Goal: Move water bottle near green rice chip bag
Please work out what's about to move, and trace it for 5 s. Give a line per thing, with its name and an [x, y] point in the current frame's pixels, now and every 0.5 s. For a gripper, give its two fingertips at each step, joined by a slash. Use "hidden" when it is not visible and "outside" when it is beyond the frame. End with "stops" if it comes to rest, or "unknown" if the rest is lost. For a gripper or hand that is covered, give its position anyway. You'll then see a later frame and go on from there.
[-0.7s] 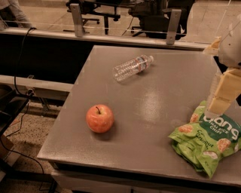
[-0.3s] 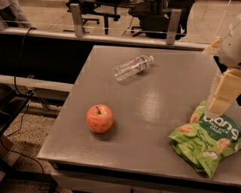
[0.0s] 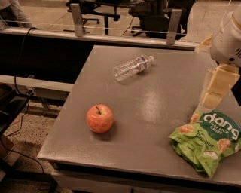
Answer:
robot gripper: [203, 110]/[197, 51] [191, 99]/[181, 45] [181, 92]/[169, 43] [171, 86]/[159, 42] [162, 80]/[149, 41] [157, 81]/[142, 44] [151, 81]/[136, 47] [148, 81]/[132, 50] [145, 81]/[129, 52] [141, 78]/[129, 59] [138, 75]/[130, 63]

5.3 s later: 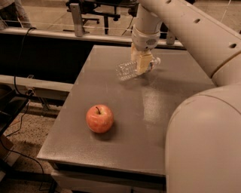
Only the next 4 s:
clear plastic water bottle: [137, 69] [149, 68] [159, 73] [168, 80] [176, 88] [175, 96] [174, 101] [174, 105] [174, 108]
robot gripper: [140, 74]/[134, 62] [151, 73]/[146, 62] [161, 79]/[155, 67] [169, 87]/[163, 74] [178, 95]/[171, 81] [176, 103]/[169, 89] [179, 110]/[168, 89] [184, 117]/[166, 86] [190, 124]/[164, 83]

